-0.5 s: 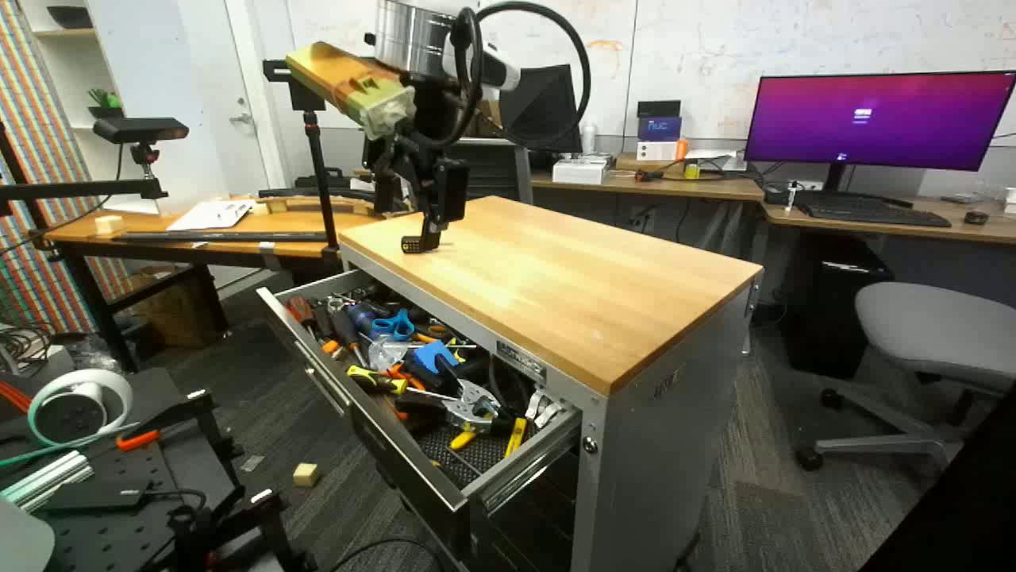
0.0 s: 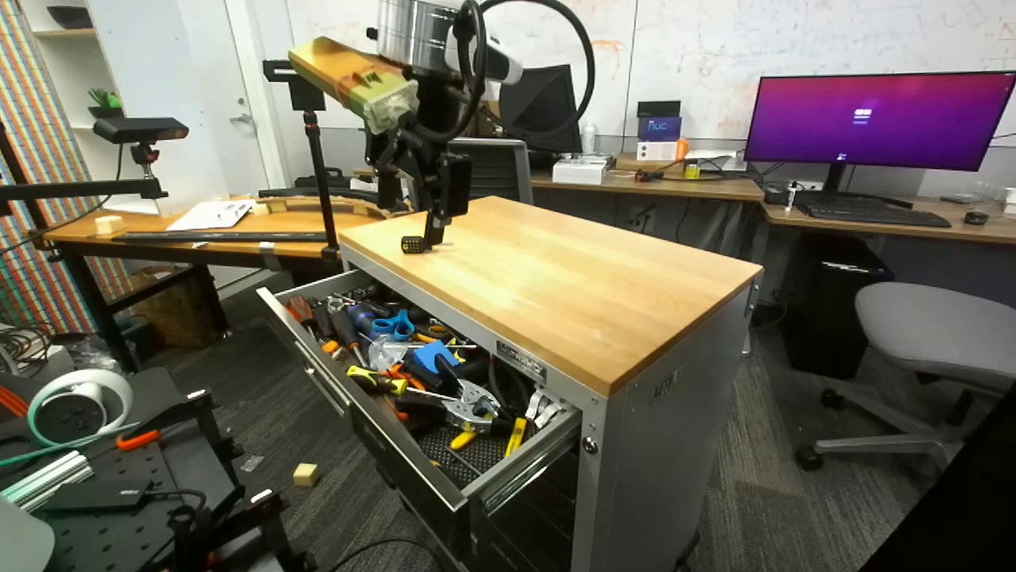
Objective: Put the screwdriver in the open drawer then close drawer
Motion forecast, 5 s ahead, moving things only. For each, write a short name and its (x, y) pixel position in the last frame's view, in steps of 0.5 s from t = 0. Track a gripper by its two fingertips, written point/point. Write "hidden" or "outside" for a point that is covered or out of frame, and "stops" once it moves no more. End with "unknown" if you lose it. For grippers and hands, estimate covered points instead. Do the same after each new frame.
stubby black screwdriver: (421, 245) (421, 245) (421, 245) (421, 245) (421, 245) (421, 249) (417, 259) (391, 304) (366, 349) (355, 363) (354, 364)
gripper: (433, 245)/(388, 212) (423, 244)/(390, 208) (386, 236)/(363, 210) (409, 246)/(394, 230) (412, 250)/(406, 239) (426, 251)/(424, 246) (418, 259)/(416, 253) (411, 268)/(407, 259) (370, 340)/(368, 329) (356, 372)/(351, 362) (356, 341)/(334, 321)

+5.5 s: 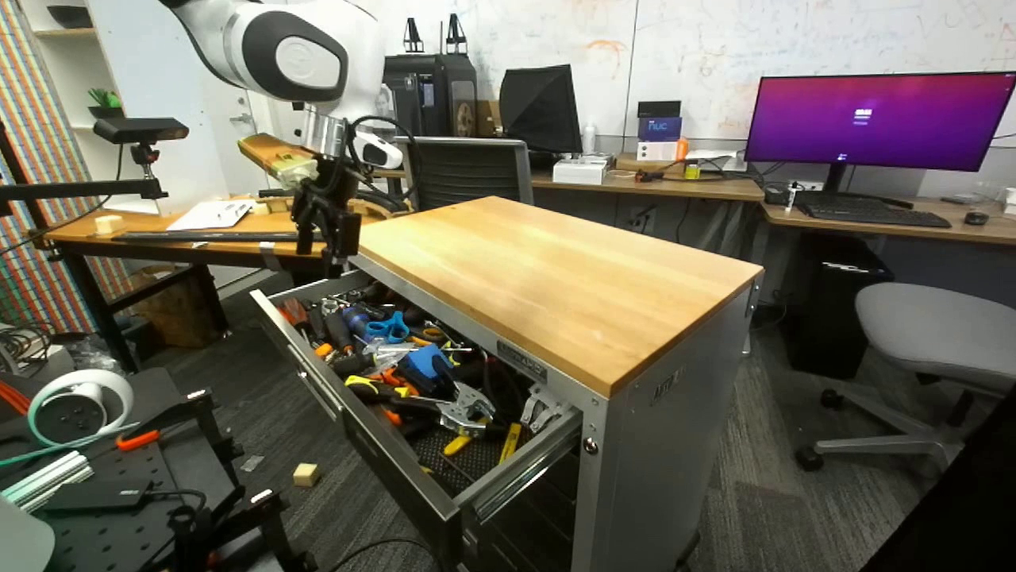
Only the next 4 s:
stubby black screwdriver: (354, 364) (354, 364) (359, 362) (384, 350) hidden hidden hidden hidden hidden
black metal tool drawer: (411, 392) (411, 392) (416, 391) (437, 379) (461, 365) (484, 352) (498, 344) stops
gripper: (334, 279)/(306, 257) (310, 358)/(292, 328) (313, 395)/(305, 379) (342, 377)/(340, 375) (377, 361)/(377, 360) (418, 344)/(417, 344) (421, 344)/(421, 344) (421, 335)/(410, 332) (377, 320)/(349, 308)

